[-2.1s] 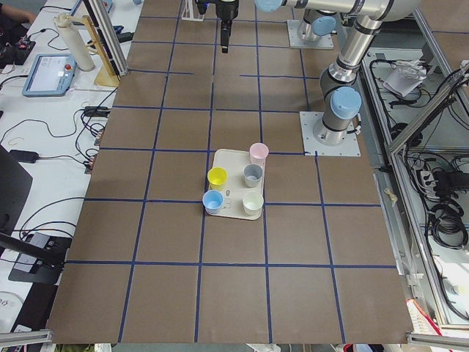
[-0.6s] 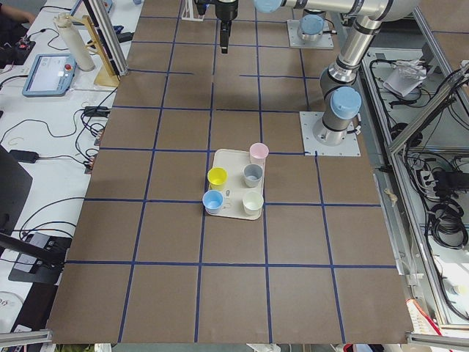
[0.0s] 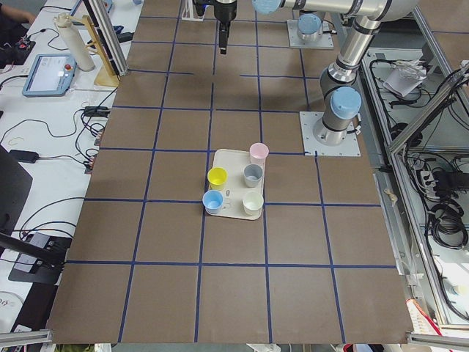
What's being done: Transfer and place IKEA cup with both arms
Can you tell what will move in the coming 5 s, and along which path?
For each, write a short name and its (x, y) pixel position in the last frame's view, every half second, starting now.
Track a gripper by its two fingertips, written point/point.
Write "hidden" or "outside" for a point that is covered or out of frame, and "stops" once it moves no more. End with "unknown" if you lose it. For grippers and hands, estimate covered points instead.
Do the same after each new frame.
black two-finger gripper: (223, 54)/(224, 51) (223, 54)/(224, 50) (223, 54)/(224, 50) (223, 54)/(224, 50) (223, 54)/(224, 50) (223, 54)/(224, 50) (223, 54)/(224, 50) (223, 54)/(224, 50) (225, 59)/(226, 55) (227, 64)/(228, 59) (229, 67)/(229, 62)

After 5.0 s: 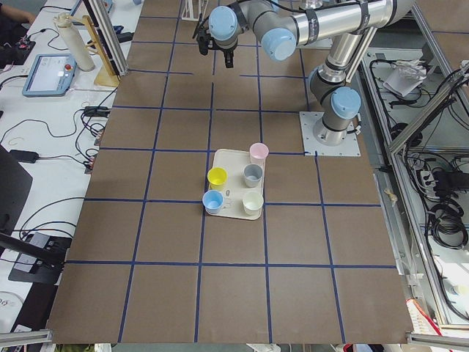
black two-finger gripper: (229, 68)/(229, 64) (223, 34)/(225, 32) (218, 2)/(221, 1) outside outside outside outside outside outside outside outside

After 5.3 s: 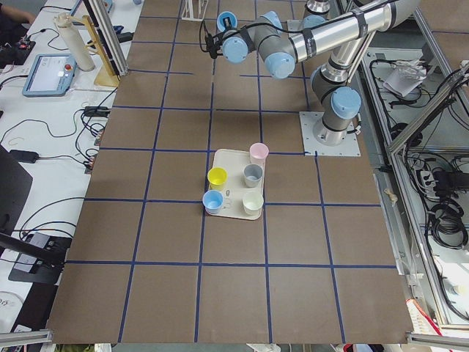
light blue cup: (226, 22) (223, 67) (220, 112) (217, 137) (216, 149) (218, 150) stops
black two-finger gripper: (226, 19)/(229, 19) (220, 68)/(223, 67) (215, 118)/(217, 115) (210, 145)/(213, 142) (208, 158)/(212, 155) (210, 160)/(214, 156) (212, 161)/(216, 158) (213, 151)/(216, 147) (213, 121)/(215, 117) (212, 91)/(213, 87) (215, 66)/(216, 62)

